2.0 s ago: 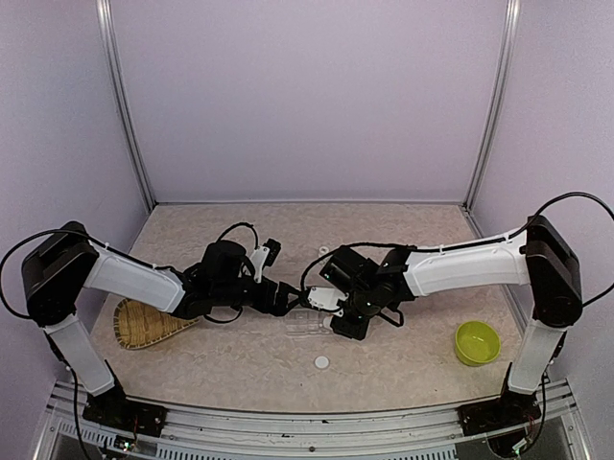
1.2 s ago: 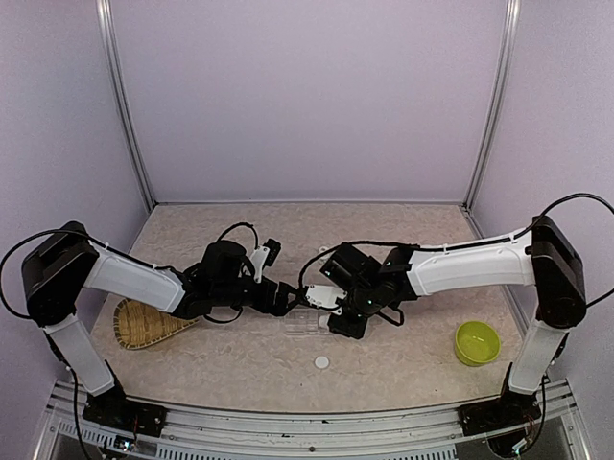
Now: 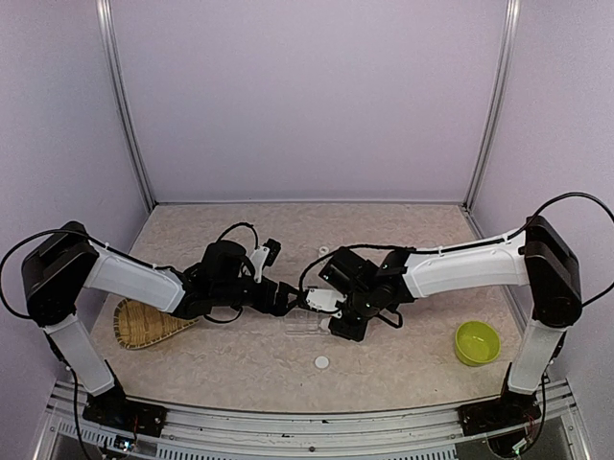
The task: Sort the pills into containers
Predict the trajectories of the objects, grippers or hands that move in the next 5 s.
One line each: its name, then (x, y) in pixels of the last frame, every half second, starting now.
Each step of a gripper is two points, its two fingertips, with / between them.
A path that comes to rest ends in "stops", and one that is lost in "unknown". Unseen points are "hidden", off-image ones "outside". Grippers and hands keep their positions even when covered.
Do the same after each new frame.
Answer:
white pill bottle: (334, 323) (333, 318) (334, 322) (334, 319) (335, 320) (335, 320) (332, 318) (333, 319) (336, 314) (338, 290) (355, 271)
robot's right gripper: (335, 333)/(338, 321) (334, 328)/(338, 316) (335, 332)/(338, 320) (335, 329)/(339, 317) (338, 331)/(342, 319) (337, 330)/(341, 318) (333, 324)/(337, 311) (334, 331)/(338, 319) (335, 320)/(339, 307) (336, 303)/(343, 291) (354, 273)/(363, 260)

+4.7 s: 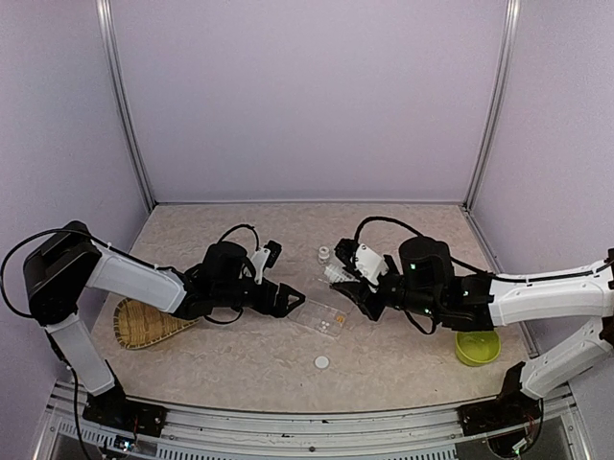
white pill bottle: (338, 276) (367, 268) (397, 260) (417, 275) (404, 320) (383, 344) (380, 315) (398, 284) (411, 269) (418, 261) (420, 261)
robot's left gripper: (277, 289)/(303, 299) (277, 289)/(303, 299) (282, 292)/(307, 304) (313, 306)/(336, 327) (305, 327)/(330, 349) (303, 328)/(327, 351) (299, 321)/(322, 342) (297, 324)/(322, 344) (296, 336)/(323, 355) (301, 341)/(329, 360) (310, 349)/(329, 366)
robot's right gripper: (335, 285)/(343, 273) (381, 252)/(392, 239) (390, 255)/(399, 240) (412, 286)/(418, 269) (409, 353)/(409, 331) (381, 347)/(380, 340) (380, 322)/(377, 311) (395, 291)/(396, 279) (406, 277)/(408, 266) (413, 267)/(416, 257) (416, 267)/(420, 257)

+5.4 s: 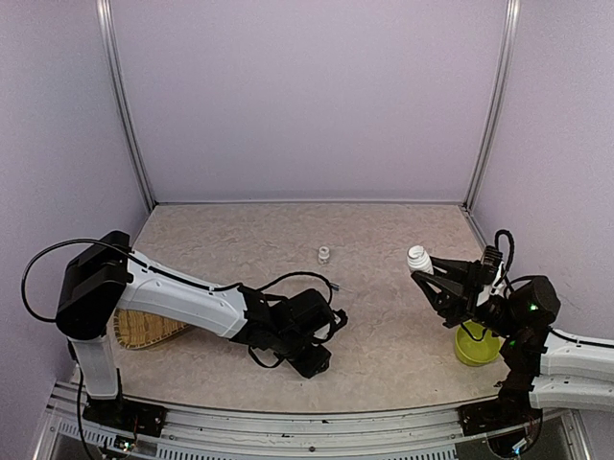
white pill bottle: (420, 263) (413, 273) (404, 284) (391, 297) (384, 295) (382, 290) stops
white bottle cap: hidden hidden hidden (348, 274) (360, 271) (366, 270) (370, 276) (372, 278) stops
robot's left gripper: (314, 357)/(326, 368) (317, 357)/(325, 365) (324, 310)/(333, 316) (340, 274)/(350, 279) (353, 271)/(362, 276) (359, 270)/(368, 274) (364, 277)/(372, 281) (365, 279)/(373, 283) (365, 278)/(374, 282) (364, 282)/(373, 285) (365, 283)/(371, 288)
robot's right gripper: (416, 270)/(419, 260) (415, 272)/(418, 262) (406, 286)/(409, 276) (387, 305)/(389, 292) (381, 304)/(383, 291) (378, 296)/(380, 284) (377, 296)/(380, 283) (376, 298)/(379, 286) (377, 296)/(380, 284) (374, 297)/(377, 286) (375, 301)/(376, 290)

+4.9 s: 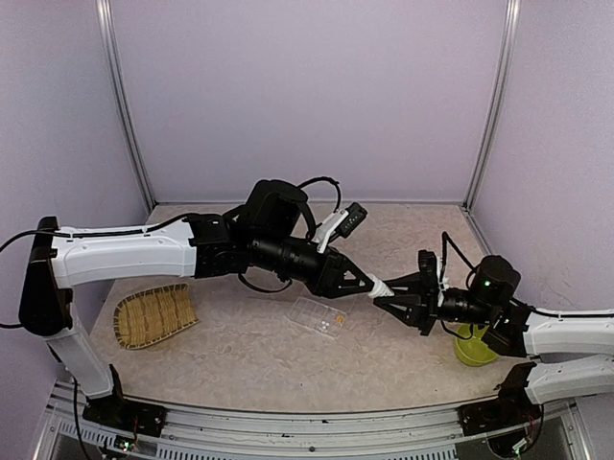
white pill bottle: (380, 289) (379, 285) (377, 275) (379, 274) (381, 271) (374, 264) (369, 267) (364, 265) (358, 268) (362, 260) (369, 246)
white bottle cap: (370, 282) (370, 277) (368, 268) (371, 266) (372, 263) (366, 256) (360, 258) (357, 257) (351, 260) (355, 251) (361, 238)
robot's left gripper: (365, 283)/(371, 288) (360, 276)/(371, 290) (348, 265)/(370, 282) (342, 264)/(366, 279) (323, 263)/(349, 274) (347, 266)/(368, 271) (355, 260)/(377, 261) (358, 263)/(381, 264) (356, 260)/(383, 264) (351, 238)/(376, 240) (352, 236)/(378, 236)
robot's right gripper: (375, 300)/(376, 289) (376, 297)/(376, 287) (374, 288)/(375, 277) (377, 286)/(378, 275) (379, 283)/(381, 273) (371, 274)/(375, 264) (365, 278)/(369, 268) (361, 275)/(365, 266) (353, 281)/(357, 271) (359, 270)/(365, 261) (367, 257)/(372, 248)

